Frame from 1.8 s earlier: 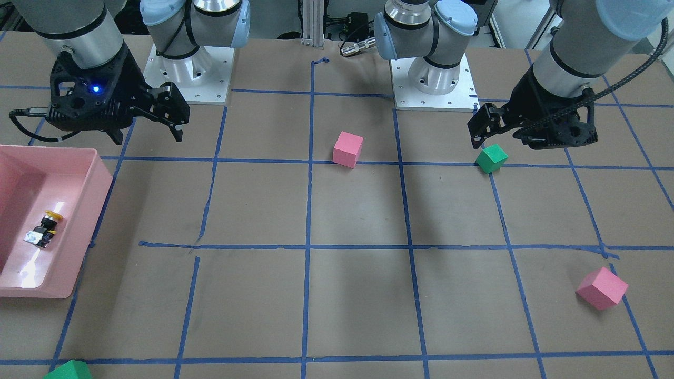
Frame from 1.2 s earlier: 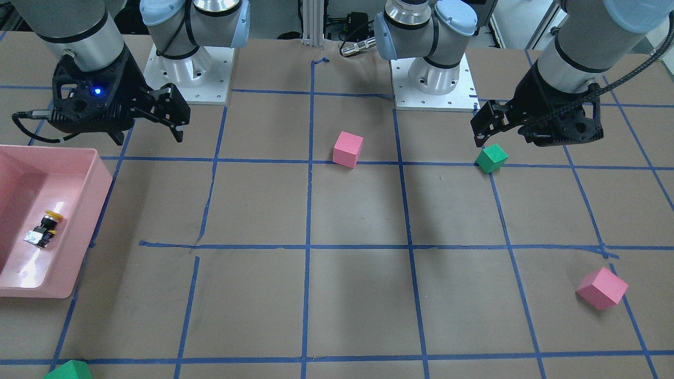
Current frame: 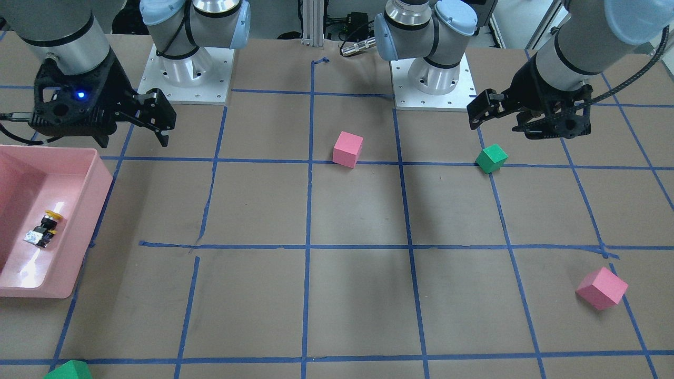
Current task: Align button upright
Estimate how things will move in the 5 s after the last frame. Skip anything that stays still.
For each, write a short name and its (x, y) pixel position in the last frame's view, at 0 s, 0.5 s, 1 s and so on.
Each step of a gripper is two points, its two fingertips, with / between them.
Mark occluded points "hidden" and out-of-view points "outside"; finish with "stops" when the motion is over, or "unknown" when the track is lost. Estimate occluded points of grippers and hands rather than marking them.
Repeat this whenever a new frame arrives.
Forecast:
black push button with yellow cap: (43, 230) (43, 230) (43, 230) (43, 230) (43, 230) (41, 228) (35, 225) (27, 220) (10, 206) hidden hidden
robot's left gripper: (516, 121)/(473, 125) (534, 146)/(488, 151) (533, 159)/(486, 162) (516, 161)/(466, 160) (523, 162)/(471, 162) (521, 165)/(469, 165) (507, 156)/(454, 152) (511, 171)/(458, 167) (506, 160)/(455, 158) (494, 136)/(448, 138) (511, 158)/(460, 157)
robot's right gripper: (162, 143)/(107, 144) (75, 165)/(23, 162) (42, 200)/outside (36, 215)/outside (46, 230)/(4, 225) (58, 231)/(19, 226) (58, 225)/(39, 222) (44, 213)/(31, 210) (21, 202)/(6, 198) (54, 213)/(34, 213) (202, 241)/(185, 244)

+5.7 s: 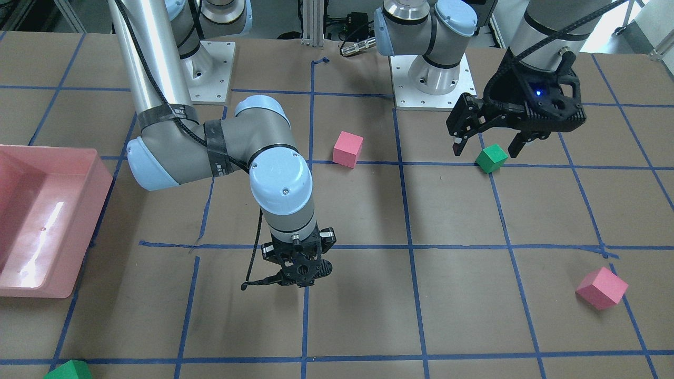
robot's left gripper: (510, 156)/(459, 154) (506, 147)/(457, 147) (501, 151)/(452, 151) (501, 151)/(452, 151) (493, 156)/(443, 155) (428, 177)/(379, 173) (387, 183)/(342, 180) (362, 203)/(320, 205) (346, 234)/(307, 237) (337, 255)/(300, 258) (331, 267)/(296, 269)
robot's right gripper: (308, 257)/(294, 261) (327, 267)/(314, 270) (326, 267)/(313, 271) (332, 266)/(310, 272) (337, 250)/(296, 261) (291, 214)/(243, 224) (201, 187)/(147, 194) (189, 184)/(134, 191) (186, 174)/(132, 179) (173, 160)/(118, 163) (174, 162)/(119, 165)

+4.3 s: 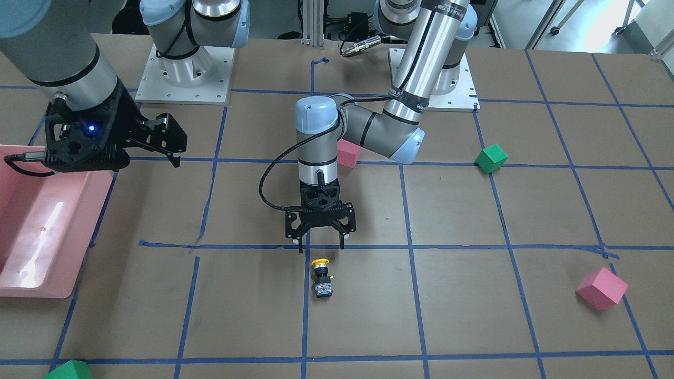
black push button with yellow cap: (322, 278) (322, 278) (322, 278) (322, 278) (322, 278) (321, 273) (318, 257) (315, 241) (310, 227) (301, 220) (302, 226)
robot's left gripper: (341, 247)/(303, 251) (333, 263)/(297, 265) (332, 269)/(298, 271) (339, 268)/(307, 270) (336, 271)/(310, 273) (330, 272)/(314, 274) (337, 274)/(319, 275) (338, 249)/(320, 251) (314, 218)/(300, 225) (308, 214)/(298, 225) (306, 219)/(298, 232)
robot's right gripper: (177, 164)/(122, 168) (172, 161)/(117, 163) (171, 166)/(116, 169) (165, 167)/(109, 169) (175, 155)/(118, 157) (186, 138)/(130, 142) (186, 136)/(130, 140) (187, 134)/(131, 139) (191, 128)/(137, 133) stops

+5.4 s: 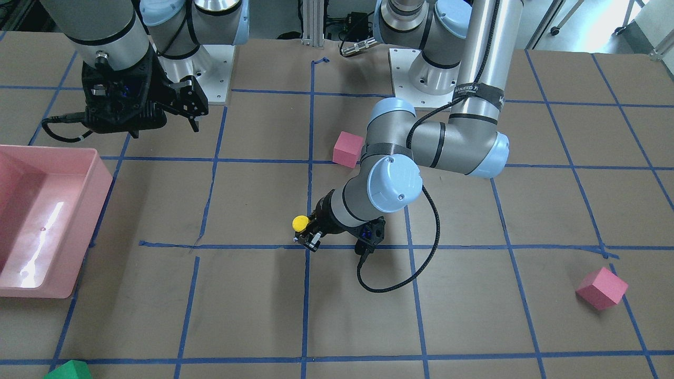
robot's left gripper: (307, 223)/(300, 237) (308, 227)/(301, 241) (309, 230)/(301, 244) (318, 221)/(301, 254) (346, 221)/(321, 246) (396, 183)/(357, 192) (439, 137)/(391, 136) (455, 127)/(401, 123) (461, 156)/(408, 149) (478, 154)/(426, 150) (481, 151)/(429, 148)

